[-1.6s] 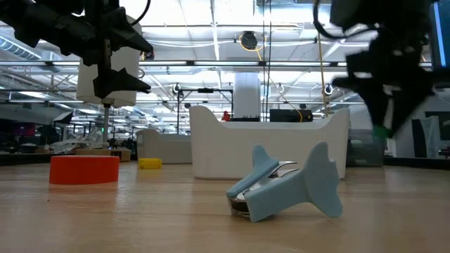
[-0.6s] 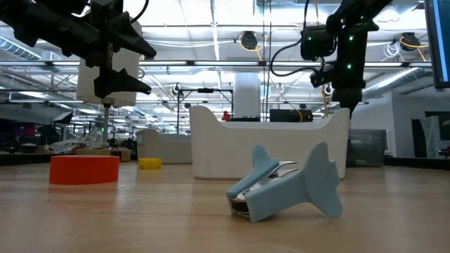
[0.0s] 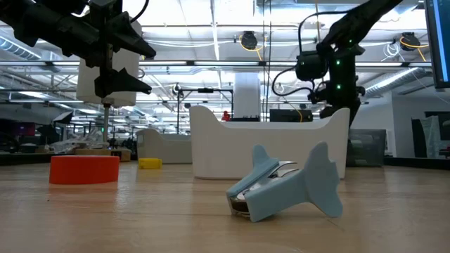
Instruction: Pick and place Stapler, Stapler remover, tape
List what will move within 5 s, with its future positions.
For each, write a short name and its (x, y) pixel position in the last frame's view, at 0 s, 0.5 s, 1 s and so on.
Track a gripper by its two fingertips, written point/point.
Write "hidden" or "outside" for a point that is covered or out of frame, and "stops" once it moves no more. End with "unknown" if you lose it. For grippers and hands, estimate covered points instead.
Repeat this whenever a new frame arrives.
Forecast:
robot's right gripper: (347, 132)/(349, 129) (346, 138)/(349, 135) (343, 139)/(347, 135) (316, 130)/(321, 130) (282, 105)/(284, 107) (288, 130)/(291, 131) (279, 142)/(283, 142) (284, 157)/(288, 155) (286, 165)/(289, 163) (284, 163)/(285, 162) (293, 114)/(294, 114)

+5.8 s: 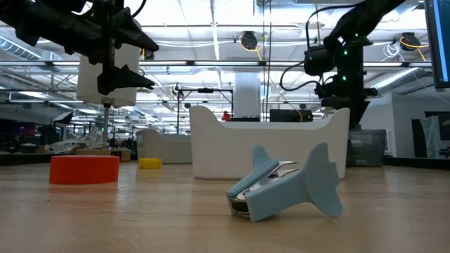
robot's left gripper: (155, 83)/(159, 49) (155, 83)/(159, 49) (155, 83)/(159, 49) (155, 83)/(160, 48) (162, 66)/(165, 26) (144, 92)/(157, 62) (141, 120)/(161, 111) (139, 134)/(162, 127) (137, 153)/(158, 155) (142, 166)/(160, 171) (143, 169)/(157, 173)
robot's right gripper: (351, 130)/(354, 129) (356, 142)/(360, 140) (354, 142)/(360, 139) (349, 137)/(355, 135) (343, 97)/(347, 98) (339, 72)/(343, 74) (337, 67)/(341, 69) (337, 67)/(341, 69) (337, 67)/(341, 69) (333, 64)/(337, 66) (329, 78)/(333, 80)

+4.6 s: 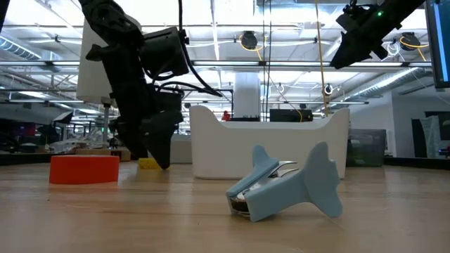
small yellow stapler: (150, 163) (150, 163) (148, 163) (153, 136) (171, 86) (203, 28) (210, 10) (210, 7) (209, 5) stops
robot's left gripper: (145, 166)/(164, 171) (142, 170)/(154, 174) (141, 172)/(147, 174) (146, 158)/(149, 157) (196, 63)/(199, 55) (215, 23)/(217, 13) (217, 15)/(219, 3) (218, 16)/(220, 2) (216, 11)/outside stops
robot's right gripper: (331, 65)/(335, 67) (329, 77)/(333, 80) (325, 73)/(329, 75) (324, 71)/(328, 73) (301, 14)/(300, 21) outside/(267, 1) outside/(248, 3) (237, 0)/(229, 7) (220, 1)/(211, 9) outside/(207, 1) outside/(205, 2)

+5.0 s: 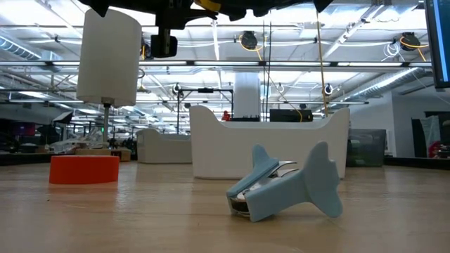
small yellow stapler: (207, 4) (205, 5) (205, 6) (208, 13) (230, 35) (276, 69) (305, 92) (334, 115) (357, 133) (356, 134) hidden
robot's left gripper: (216, 12)/outside (214, 15)/(216, 1) (214, 16)/(216, 2) (213, 25)/outside (206, 46)/(212, 7) (204, 57)/(213, 25) (202, 55)/(211, 22) (203, 56)/(212, 24) (203, 56)/(212, 24) (203, 56)/(212, 24) (201, 51)/(209, 18)
robot's right gripper: outside/(205, 2) (206, 2)/(203, 4) (205, 7)/(202, 9) (206, 10)/(204, 12) (229, 31)/(227, 33) (285, 74)/(284, 73) (328, 106)/(330, 104) (352, 127)/(355, 124) (360, 135)/(363, 132) stops

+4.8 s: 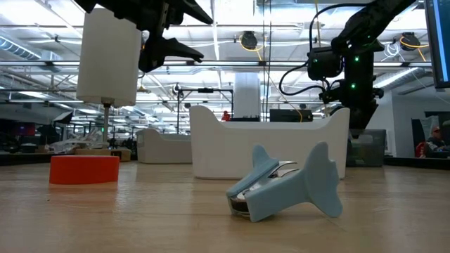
robot's left gripper: (202, 55)/(212, 23) (186, 62)/(194, 29) (129, 75)/(139, 38) outside outside outside outside outside outside outside (125, 34)/(133, 19)
robot's right gripper: (358, 136)/(362, 131) (351, 130)/(357, 128) (332, 98)/(339, 101) (323, 78)/(329, 82) (319, 42)/(324, 47) (328, 30)/(331, 37) (336, 35)/(339, 42) (334, 36)/(336, 43) (334, 36)/(336, 43) (334, 36)/(336, 44) outside

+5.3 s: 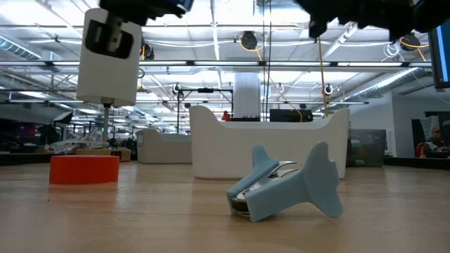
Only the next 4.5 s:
dark blue staple remover: (179, 3) (191, 6) (197, 7) (195, 4) (192, 1) (191, 2) (188, 2) (184, 2) (183, 8) (184, 15)
robot's left gripper: (182, 4)/outside (196, 14)/outside (199, 15)/(202, 1) (197, 12)/outside (193, 6)/outside (194, 8)/outside (194, 10)/outside (191, 10)/outside (193, 21)/outside (191, 42)/(195, 10)
robot's right gripper: outside (262, 21)/(253, 27) (227, 12)/(216, 16) outside/(193, 4) outside outside/(180, 1) outside outside (190, 7)/(185, 9) (198, 31)/(194, 32)

